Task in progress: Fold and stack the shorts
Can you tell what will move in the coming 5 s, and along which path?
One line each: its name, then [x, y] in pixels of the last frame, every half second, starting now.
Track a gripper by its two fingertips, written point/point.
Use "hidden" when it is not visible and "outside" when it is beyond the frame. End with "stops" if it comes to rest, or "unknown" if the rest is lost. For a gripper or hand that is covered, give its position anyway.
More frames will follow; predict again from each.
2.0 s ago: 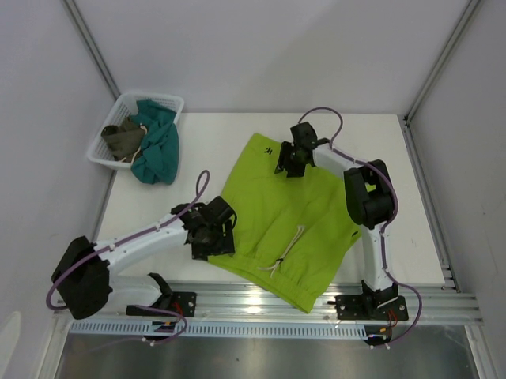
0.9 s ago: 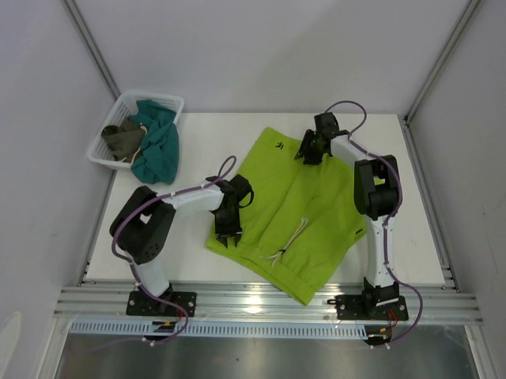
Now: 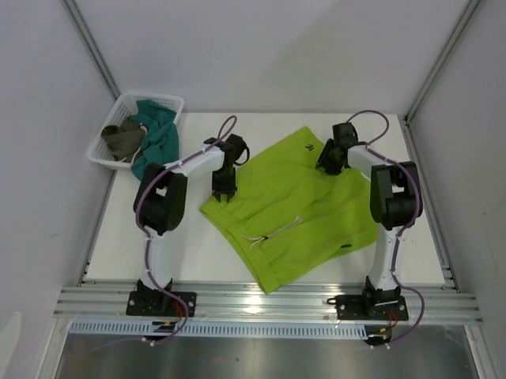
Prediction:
lime green shorts: [295, 208] [298, 215] stops
robot's left gripper: [220, 200]/[227, 200] [215, 194]/[222, 193] [200, 200]/[224, 195] [199, 208]/[221, 203] [202, 206]/[213, 204] [206, 207]/[212, 205] [208, 206]/[208, 206] [212, 188]/[212, 188] [229, 217]/[239, 217] [239, 252]/[259, 273] [256, 270]/[266, 298]
robot's right gripper: [318, 167]/[326, 171] [324, 179]/[332, 183] [326, 181]/[335, 185] [327, 180]/[335, 185] [327, 180]/[335, 184] [328, 180]/[336, 184] [329, 179]/[337, 184] [330, 180]/[337, 185] [330, 178]/[337, 182] stops

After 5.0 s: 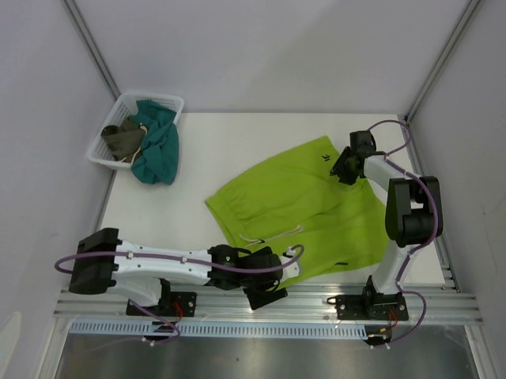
lime green shorts: [301, 217] [301, 218] [301, 218] [301, 217] [301, 216] [303, 214] [307, 208] [310, 202] stops
robot's left gripper: [257, 271]/[266, 299] [258, 280]/[263, 303] [262, 289]/[264, 302] [259, 270]/[266, 294] [261, 283]/[262, 289] [258, 277]/[258, 277] [253, 270]/[253, 270] [261, 262]/[261, 262] [267, 262]/[267, 262] [269, 269]/[269, 269] [269, 270]/[269, 270]
robot's right gripper: [332, 174]/[340, 179] [336, 174]/[344, 179] [338, 173]/[345, 178] [337, 171]/[344, 176] [335, 171]/[343, 176] [332, 160]/[339, 165] [335, 154]/[346, 162] [380, 161]/[390, 172] [397, 208]/[405, 222] [398, 230]/[404, 243] [409, 238]/[414, 252]

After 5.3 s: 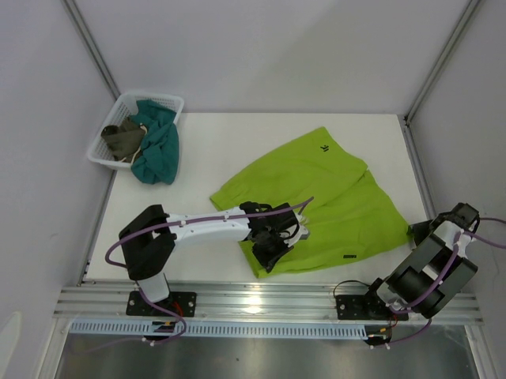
lime green shorts: [310, 205] [310, 205] [310, 204] [312, 200] [319, 202] [326, 204] [322, 204] [315, 201] [308, 196] [310, 195] [323, 199]
robot's left gripper: [269, 270]/[269, 270] [269, 270]/[269, 270] [268, 269]/[268, 269] [273, 265]/[273, 265] [286, 265]/[286, 265] [296, 263]/[296, 263] [296, 255]/[296, 255] [280, 243]/[280, 243] [268, 237]/[268, 237] [260, 231]/[260, 231] [278, 232]/[278, 232]
robot's right gripper: [410, 234]/[414, 248] [411, 234]/[415, 244] [411, 239]/[411, 239] [425, 206]/[425, 206] [438, 193]/[438, 193] [436, 170]/[436, 170] [419, 145]/[419, 145] [383, 125]/[383, 125] [355, 115]/[355, 115] [340, 119]/[340, 119] [396, 139]/[396, 139]

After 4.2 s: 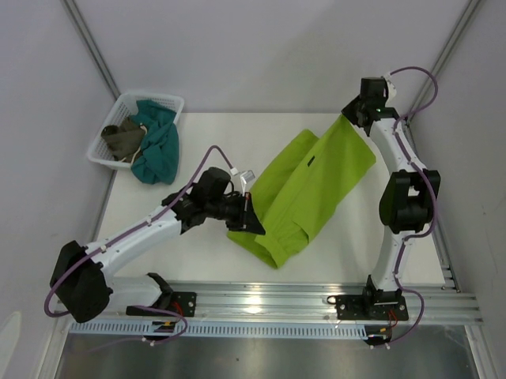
lime green shorts: [303, 193] [315, 196] [328, 200] [335, 203] [325, 196] [315, 198] [311, 202] stops
robot's left gripper: [264, 232]/[264, 232] [261, 226]/[261, 226] [296, 243]/[296, 243] [318, 254]/[318, 254] [284, 227]/[284, 227] [259, 235]/[259, 235] [258, 240]/[258, 240] [255, 243]/[255, 243] [239, 247]/[251, 243] [229, 223]/[252, 218] [225, 239]/[248, 234]
robot's right gripper: [347, 113]/[347, 113] [348, 127]/[348, 127] [430, 147]/[430, 147] [438, 139]/[438, 139] [388, 103]/[388, 103] [342, 123]/[342, 123] [335, 130]/[335, 130] [324, 133]/[324, 133] [320, 116]/[331, 123] [322, 121]/[336, 130] [320, 140]/[332, 144]

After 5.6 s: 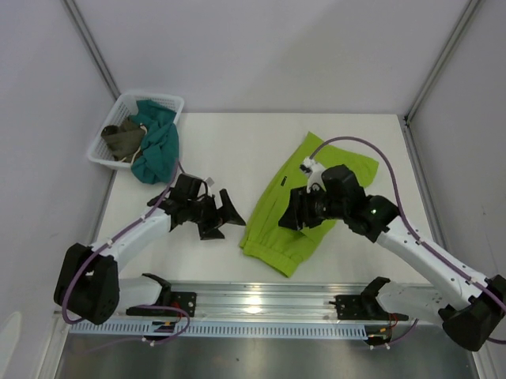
lime green shorts: [308, 203] [308, 203] [304, 201] [287, 191] [285, 189] [285, 189] [285, 189] [285, 189] [285, 189] [287, 187] [290, 184]
robot's left gripper: [225, 236]/[244, 224] [219, 235]/[237, 221] [210, 231]/[227, 215] [205, 235]/[223, 220] [199, 237]/[217, 221] [201, 239]/[217, 222] [201, 241]/[217, 224] [202, 237]/[217, 220] [206, 235]/[221, 218] [217, 228]/[232, 213] [228, 220]/[237, 209]
robot's right gripper: [279, 223]/[291, 219] [272, 257]/[286, 247] [266, 262]/[279, 252] [225, 230]/[235, 227] [222, 223]/[234, 223] [233, 202]/[234, 201] [233, 216]/[233, 216] [229, 218]/[229, 218] [229, 221]/[229, 221] [231, 219]/[231, 219] [235, 216]/[235, 216]

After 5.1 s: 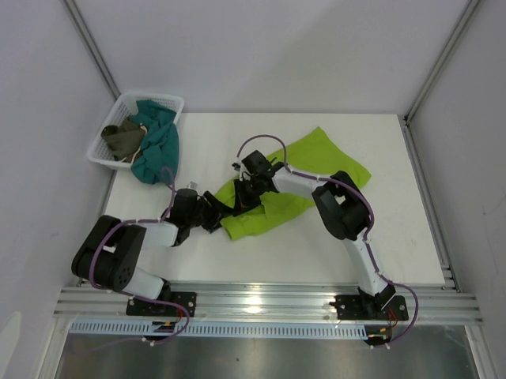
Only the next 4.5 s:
lime green shorts: [290, 183] [289, 183] [287, 183] [284, 183] [281, 181] [272, 184] [255, 192] [243, 194] [235, 190] [226, 191]
robot's left gripper: [228, 220]/[235, 211] [227, 219]/[230, 216] [229, 215]/[231, 213] [220, 206]/[222, 204] [215, 194]/[217, 192] [210, 172]/[212, 171] [198, 159]/[201, 159] [190, 165]/[193, 164] [183, 166]/[186, 166] [178, 167]/[181, 166]
robot's right gripper: [235, 216]/[235, 216] [234, 216]/[234, 216] [235, 213]/[235, 213] [272, 172]/[272, 172] [287, 191]/[287, 191] [278, 202]/[278, 202] [238, 212]/[238, 212] [237, 207]/[237, 207] [228, 203]/[228, 203] [205, 208]/[205, 208]

